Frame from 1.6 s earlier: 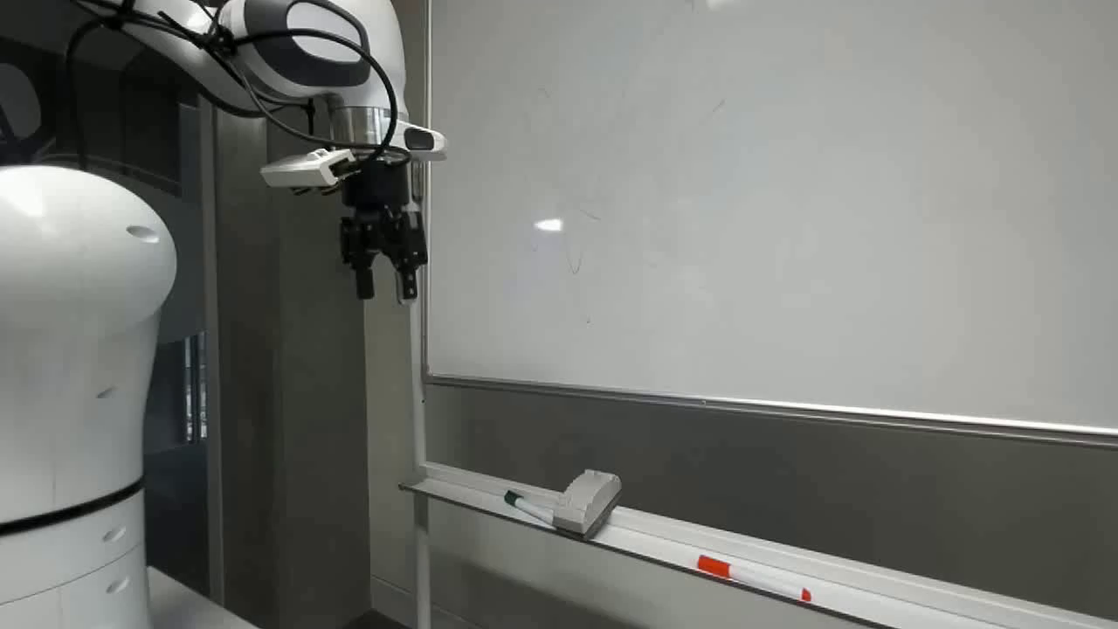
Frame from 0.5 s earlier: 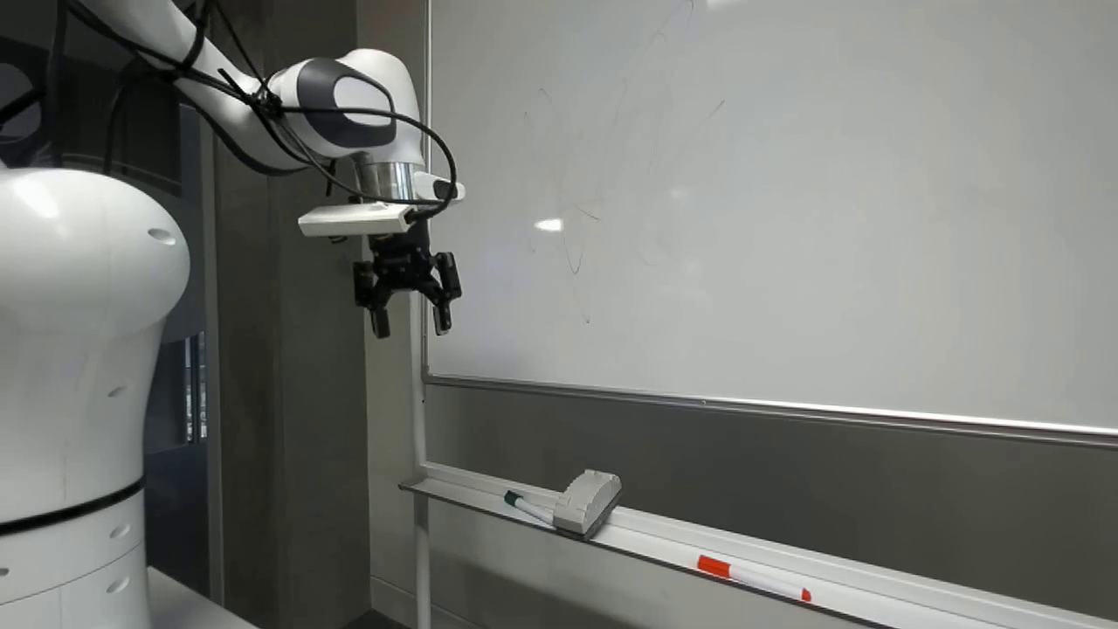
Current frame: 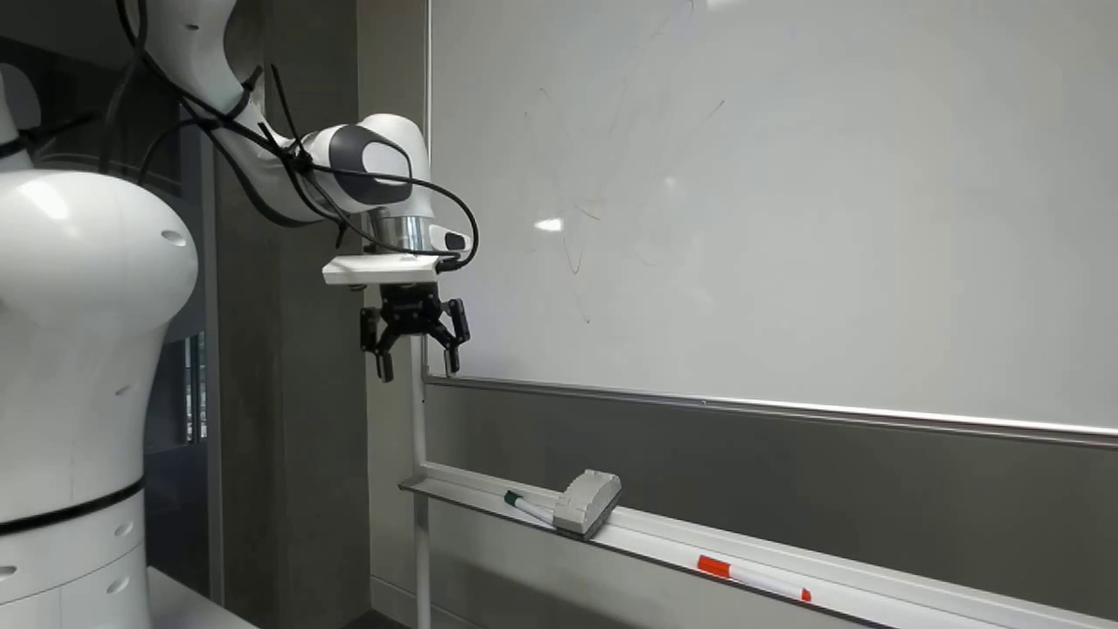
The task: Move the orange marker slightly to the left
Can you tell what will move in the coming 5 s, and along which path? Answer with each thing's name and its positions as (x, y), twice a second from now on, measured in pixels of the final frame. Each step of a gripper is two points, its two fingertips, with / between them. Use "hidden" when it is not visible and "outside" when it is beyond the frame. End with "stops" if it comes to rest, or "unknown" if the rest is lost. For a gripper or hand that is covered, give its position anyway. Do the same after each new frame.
gripper: (452, 376)/(393, 381) (454, 374)/(394, 381) (485, 382)/(425, 395) (518, 398)/(455, 412) (545, 411)/(481, 427) (565, 429)/(505, 443) (567, 435)/(507, 449) (650, 489)/(580, 502) (687, 495)/(613, 496) (696, 499)/(631, 484) (716, 499)/(663, 472)

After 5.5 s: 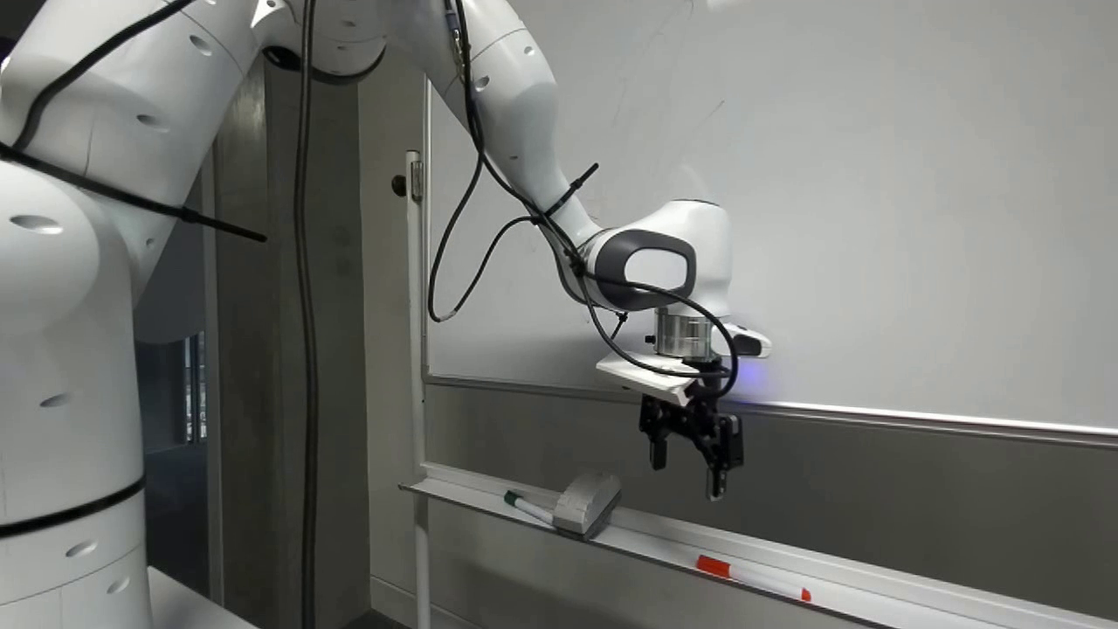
gripper: (715, 499)/(662, 472) (736, 512)/(697, 476) (749, 510)/(732, 467) (767, 533)/(766, 487) (767, 534)/(767, 488) (767, 534)/(767, 488) (768, 534)/(773, 487) (774, 561)/(779, 511) (776, 586)/(778, 536) (757, 586)/(759, 539) (753, 581)/(755, 536)

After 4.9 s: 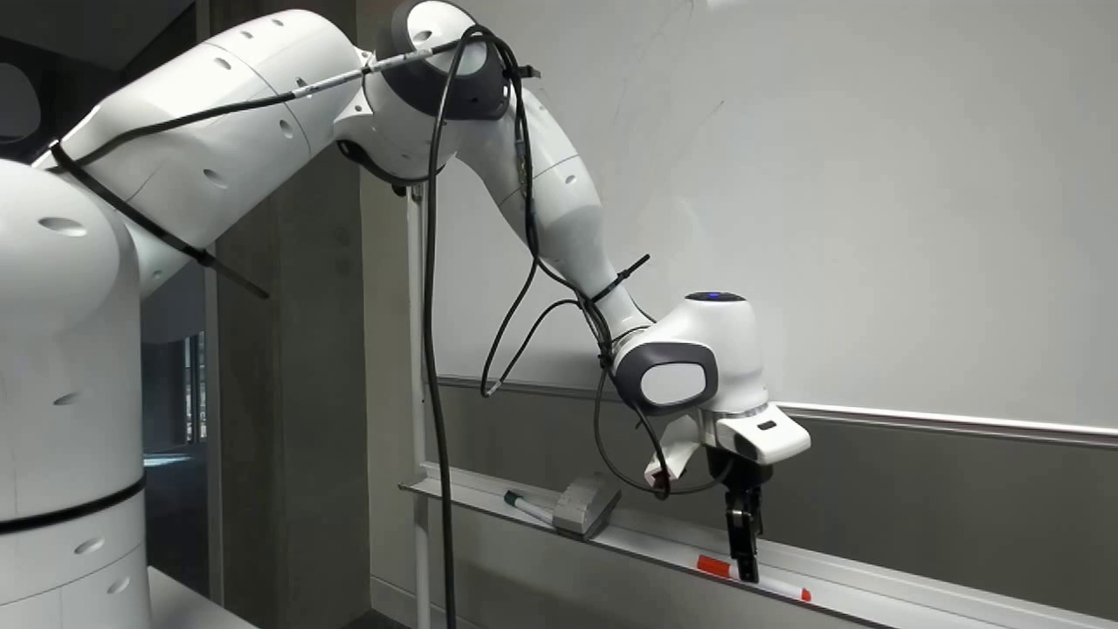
orange marker: (755, 578) (755, 578) (755, 578) (755, 578) (755, 578) (755, 578) (755, 578) (755, 578) (755, 578) (756, 577) (763, 556)
gripper: (752, 580)/(755, 535) (754, 589)/(756, 546) (757, 598)/(760, 554) (765, 609)/(767, 565) (769, 613)/(769, 569) (773, 612)/(773, 576) (774, 613)/(774, 577) (778, 607)/(778, 586) (780, 609)/(780, 601) (780, 608)/(780, 599) (791, 592)/(790, 583)

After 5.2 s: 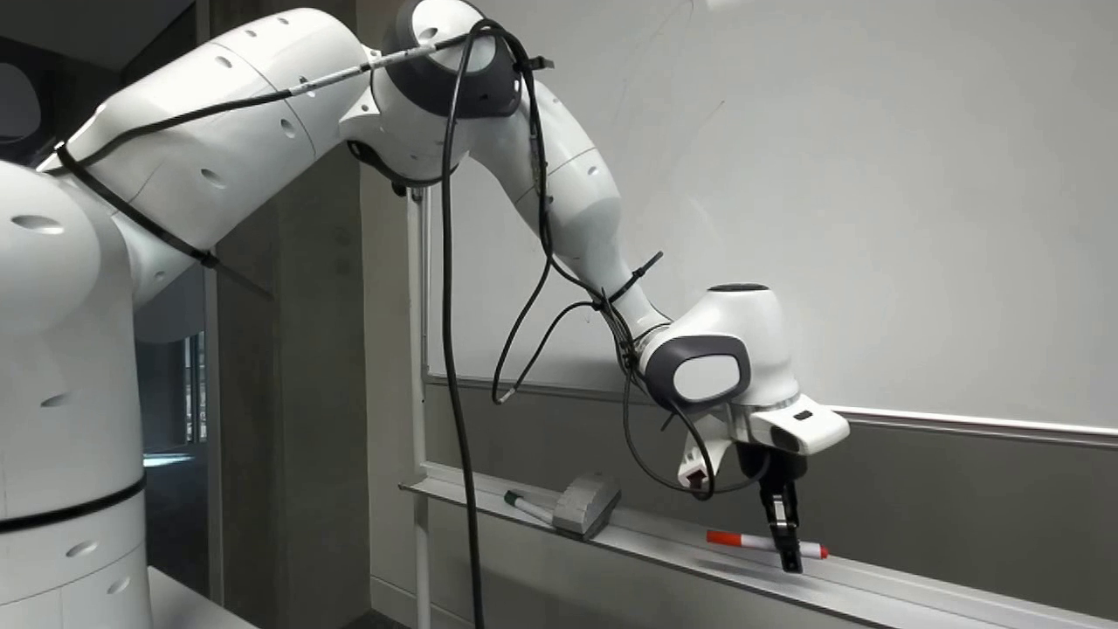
orange marker: (767, 543) (745, 537) (720, 533) (690, 526) (580, 468) (519, 458) (473, 470) (431, 479) (451, 433) (477, 422) (495, 427)
gripper: (795, 571)/(793, 562) (784, 558)/(782, 549) (745, 575)/(743, 565) (726, 559)/(722, 547) (608, 497)/(610, 486) (538, 481)/(541, 471) (508, 476)/(512, 468) (452, 498)/(455, 490) (470, 449)/(472, 442) (493, 442)/(498, 434) (512, 448)/(517, 440)

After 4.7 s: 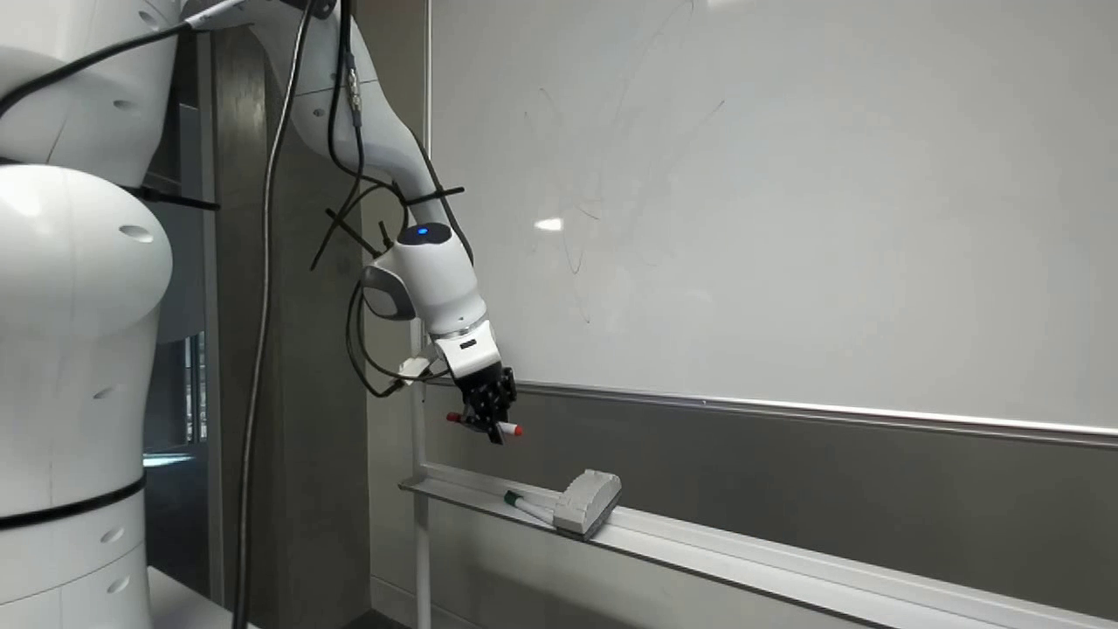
orange marker: (484, 425) (500, 428) (501, 433) (503, 433) (491, 439) (515, 458) (550, 479) (564, 483) (583, 479) (612, 482) (641, 498)
gripper: (501, 444)/(506, 436) (515, 449)/(520, 442) (516, 455)/(522, 448) (516, 455)/(522, 448) (513, 455)/(518, 448) (521, 477)/(527, 470) (570, 500)/(578, 493) (581, 506)/(590, 500) (596, 497)/(605, 490) (631, 502)/(639, 494) (661, 529)/(669, 520)

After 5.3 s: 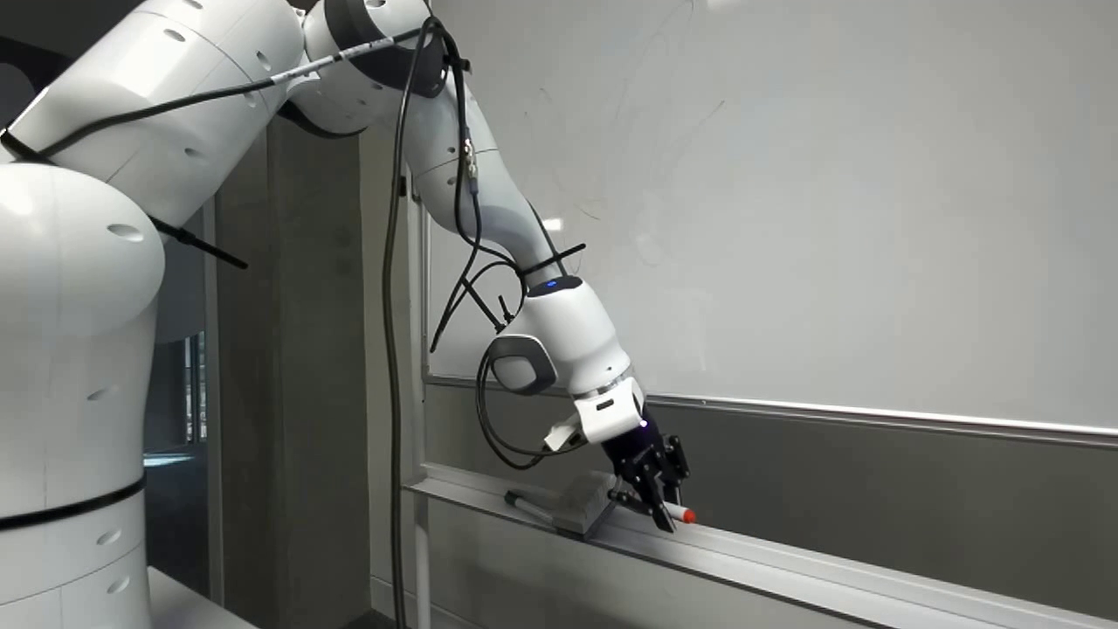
orange marker: (653, 505) (662, 484) (657, 480) (655, 488) (659, 516) (664, 543) (665, 543) (669, 537) (693, 549) stops
gripper: (671, 530)/(678, 521) (680, 509)/(686, 499) (676, 484)/(681, 476) (674, 507)/(680, 498) (676, 541)/(683, 532) (680, 572)/(687, 562) (682, 568)/(688, 559) (689, 561)/(694, 552) (682, 570)/(700, 539) (647, 613)/(689, 570) (616, 589)/(679, 560)

